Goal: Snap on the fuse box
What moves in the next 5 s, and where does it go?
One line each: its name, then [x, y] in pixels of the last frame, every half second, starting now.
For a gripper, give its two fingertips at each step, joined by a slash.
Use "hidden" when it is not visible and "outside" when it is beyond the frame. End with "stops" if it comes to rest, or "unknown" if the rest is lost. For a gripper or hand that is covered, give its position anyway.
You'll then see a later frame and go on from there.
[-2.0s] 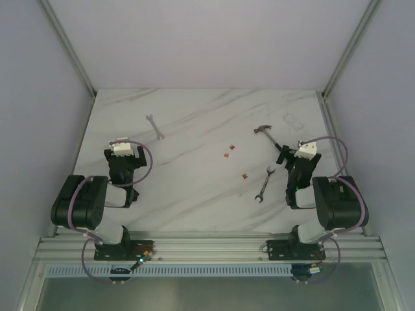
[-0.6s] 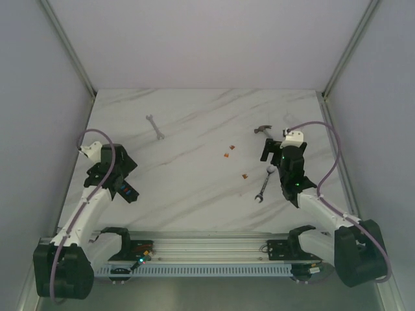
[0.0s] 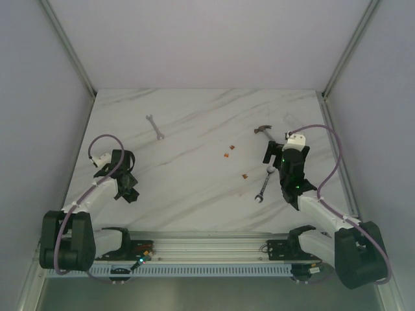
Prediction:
black fuse box: [127, 191] [153, 182] [189, 172] [208, 179] [213, 183] [209, 179] stops
robot's left gripper: [119, 193]/[129, 185] [137, 181]/[147, 177] [187, 167]/[196, 171] [211, 175]/[217, 183] [200, 174]/[210, 188] [186, 168]/[201, 181] [165, 153]/[185, 159] [152, 151]/[173, 154] [150, 153]/[171, 155] stops
robot's right gripper: [270, 149]/[292, 152] [271, 149]/[293, 152] [270, 151]/[293, 155] [264, 151]/[286, 154] [254, 154]/[276, 155] [238, 160]/[260, 158] [239, 172]/[256, 171] [237, 179]/[249, 179] [228, 172]/[239, 172] [228, 165]/[241, 161] [227, 170]/[241, 165]

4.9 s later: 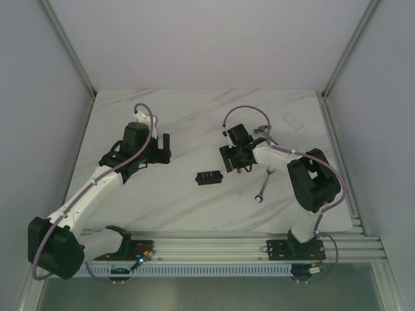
robot's left gripper: [148, 152]/[169, 153] [149, 152]/[170, 154] [150, 152]/[170, 154] [150, 152]/[171, 154] [150, 152]/[171, 154] [151, 152]/[171, 154] [151, 152]/[172, 154] [151, 152]/[172, 154] [153, 153]/[174, 155] [167, 159]/[185, 159] [192, 161]/[208, 165]
robot's right gripper: [228, 169]/[241, 164] [228, 175]/[242, 170] [232, 178]/[245, 172] [235, 173]/[243, 164] [236, 173]/[241, 167] [239, 170]/[243, 166] [238, 171]/[243, 167] [239, 171]/[243, 167] [239, 170]/[243, 167] [240, 171]/[244, 170] [229, 158]/[233, 157]

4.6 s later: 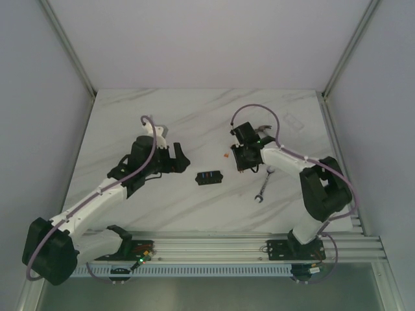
small orange fuse: [241, 171] hidden hidden [213, 161] [211, 161] [212, 161] [211, 158] [210, 163] [214, 164] [215, 167] [216, 167]
robot's left gripper: [171, 160]/[189, 161] [195, 161]/[210, 165] [212, 166]/[218, 169] [212, 162]/[217, 164] [212, 161]/[215, 162] [214, 161]/[214, 161] [212, 160]/[212, 160] [208, 166]/[208, 166] [213, 166]/[213, 166] [214, 169]/[214, 169] [217, 169]/[217, 169]
robot's right gripper: [239, 169]/[243, 167] [228, 157]/[232, 157] [218, 154]/[222, 154] [214, 157]/[218, 157] [212, 158]/[216, 158] [213, 158]/[217, 158] [212, 154]/[222, 153] [220, 157]/[227, 148] [217, 163]/[220, 152] [217, 166]/[218, 158] [217, 167]/[217, 160]

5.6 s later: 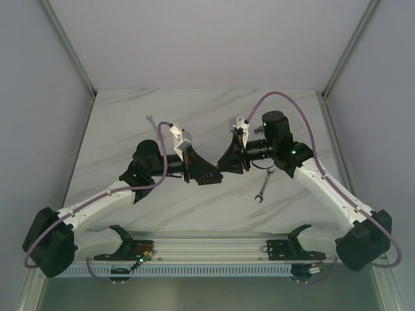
black fuse box: [209, 178] [209, 178] [209, 178] [209, 178] [209, 178] [210, 178] [217, 178] stops
robot's left gripper: [217, 169]/[217, 169] [217, 169]/[217, 169] [217, 169]/[217, 169] [207, 165]/[211, 170] [194, 169]/[204, 170] [198, 180]/[208, 179] [210, 188]/[219, 187] [195, 184]/[201, 182] [195, 188]/[199, 186] [196, 189]/[199, 187] [202, 187]/[204, 186]
robot's right gripper: [217, 169]/[217, 163] [217, 169]/[217, 164] [217, 168]/[217, 166] [220, 162]/[220, 161] [228, 163]/[229, 163] [227, 166]/[229, 165] [224, 169]/[225, 169] [216, 175]/[218, 174] [210, 178]/[212, 178] stops

